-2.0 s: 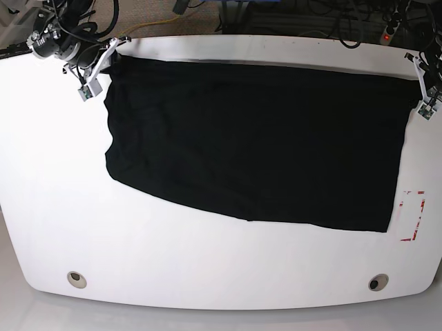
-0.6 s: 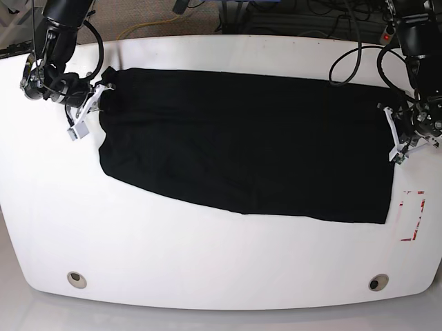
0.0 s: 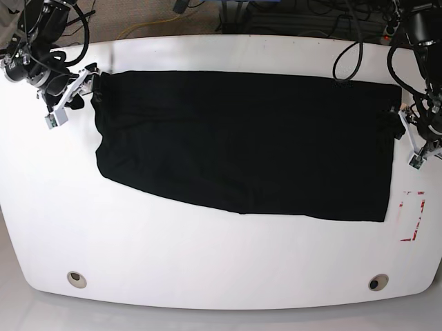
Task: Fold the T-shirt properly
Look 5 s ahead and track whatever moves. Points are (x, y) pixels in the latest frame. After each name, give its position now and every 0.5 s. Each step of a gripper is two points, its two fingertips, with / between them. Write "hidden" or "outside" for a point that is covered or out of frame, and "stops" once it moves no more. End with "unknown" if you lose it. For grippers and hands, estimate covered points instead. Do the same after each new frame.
black T-shirt: (250, 141) (249, 141) (244, 147) (261, 121) (268, 112) (268, 112) (268, 112) (268, 112) (268, 112) (267, 113) (263, 114)
robot's left gripper: (421, 161)/(399, 148) (401, 132)/(379, 120) (385, 124)/(367, 114) (398, 87)/(381, 75) (416, 109)/(390, 94) (425, 136)/(399, 122) (423, 129)/(397, 117) (432, 139)/(406, 130) (435, 167)/(410, 166) (427, 170)/(400, 175) (406, 178)/(391, 180)
robot's right gripper: (107, 102)/(85, 108) (109, 89)/(90, 91) (102, 87)/(94, 90) (101, 78)/(90, 83) (109, 87)/(89, 99) (110, 144)/(91, 150) (110, 165)/(93, 166) (143, 166)/(127, 167) (139, 165)/(138, 165) (139, 165)/(138, 165) (136, 168)/(135, 168)

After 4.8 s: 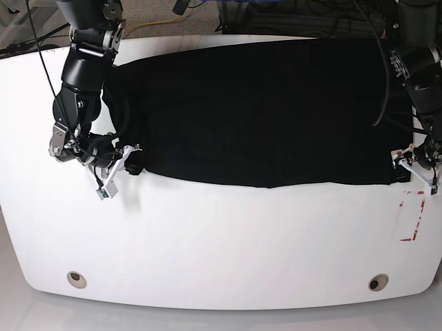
black T-shirt: (266, 113) (258, 115) (252, 128) (245, 105) (241, 91) (240, 88) (240, 88) (240, 88) (240, 94) (240, 107) (240, 120)
robot's left gripper: (424, 170)/(397, 176) (396, 186)/(395, 186) (406, 202)/(405, 201) (415, 159)/(414, 158) (415, 118)/(414, 118) (412, 109)/(406, 107) (405, 106)/(403, 105) (404, 104)/(403, 104) (405, 105)/(403, 105) (403, 144)/(402, 143) (402, 187)/(401, 187)
robot's right gripper: (137, 166)/(136, 166) (126, 169)/(124, 169) (115, 172)/(114, 173) (98, 146)/(96, 146) (97, 112)/(96, 112) (99, 96)/(68, 106) (99, 130)/(72, 136) (158, 129)/(133, 140) (155, 131)/(153, 132) (149, 160)/(148, 161) (126, 202)/(126, 202)

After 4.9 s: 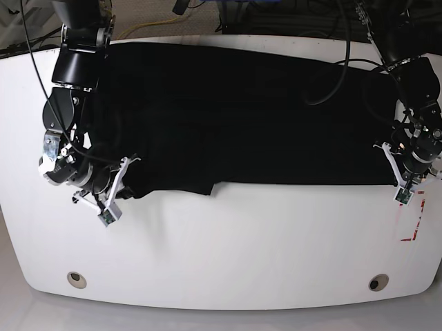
black T-shirt: (240, 119) (240, 123) (240, 125) (238, 121) (235, 117) (233, 116) (233, 116) (233, 121) (237, 119) (238, 108) (243, 97)
robot's left gripper: (401, 185)/(399, 185) (403, 198)/(402, 198) (409, 196)/(407, 195) (403, 170)/(402, 170) (408, 197)/(381, 188) (372, 197)/(349, 192) (358, 201)/(337, 199) (353, 201)/(352, 201) (378, 209)/(377, 209) (386, 176)/(385, 176) (400, 143)/(399, 142)
robot's right gripper: (131, 194)/(130, 195) (116, 212)/(116, 212) (106, 188)/(105, 189) (103, 152)/(102, 152) (106, 155)/(106, 155) (106, 155)/(105, 155) (106, 158)/(105, 159) (104, 169)/(103, 169) (94, 179)/(93, 179) (100, 144)/(99, 144) (92, 123)/(91, 123)

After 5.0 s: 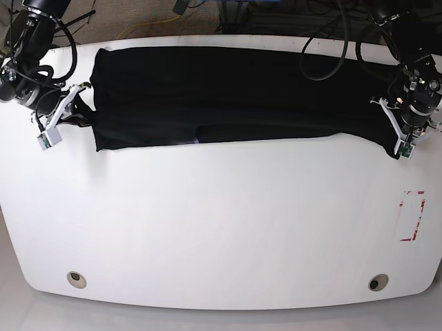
black T-shirt: (243, 97) (244, 91) (246, 87) (250, 86) (250, 94) (248, 110) (261, 114) (262, 114) stops
robot's left gripper: (400, 143)/(399, 142) (409, 109)/(408, 109) (417, 105)/(391, 92) (417, 98)/(401, 89) (413, 80)/(399, 72) (403, 115)/(388, 107) (426, 147)/(405, 136) (434, 152)/(412, 142) (410, 126)/(390, 115) (409, 127)/(389, 114) (413, 119)/(393, 106)
robot's right gripper: (92, 123)/(91, 123) (102, 89)/(102, 89) (96, 88)/(73, 96) (146, 106)/(123, 116) (150, 94)/(126, 103) (130, 122)/(108, 128) (125, 131)/(102, 138) (125, 131)/(103, 138) (133, 130)/(110, 138) (173, 122)/(149, 136) (198, 100)/(177, 114)

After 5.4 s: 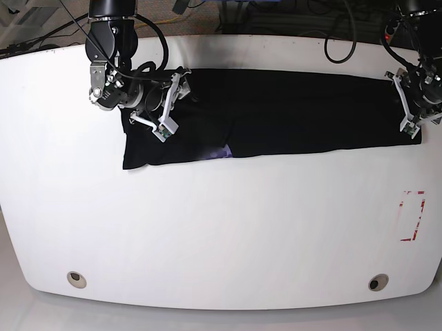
robot's left gripper: (414, 113)/(395, 101) (428, 134)/(416, 127) outside/(434, 141) (431, 150)/(413, 135) (406, 126)/(390, 110) (403, 110)/(390, 97) (413, 121)/(410, 118) (427, 144)/(424, 141) outside/(426, 139) (439, 151)/(420, 142) (426, 121)/(408, 115)
robot's right gripper: (198, 100)/(177, 114) (195, 101)/(174, 115) (191, 103)/(169, 116) (191, 103)/(170, 116) (191, 103)/(170, 116) (191, 103)/(170, 116) (185, 106)/(174, 112) stops

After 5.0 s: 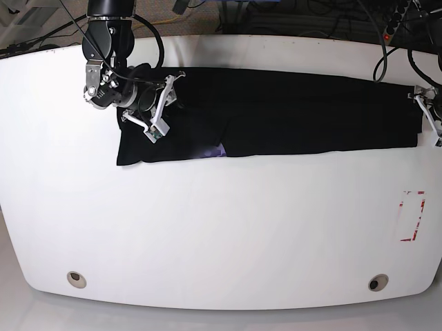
robot's left gripper: (426, 121)/(408, 115) (436, 122)/(419, 118) outside/(441, 129) (441, 119)/(428, 120) (434, 119)/(421, 121) (421, 114)/(406, 116) (417, 116)/(403, 117) (441, 113)/(426, 115) (426, 114)/(410, 115) (420, 115)/(404, 116) (410, 111)/(408, 111)

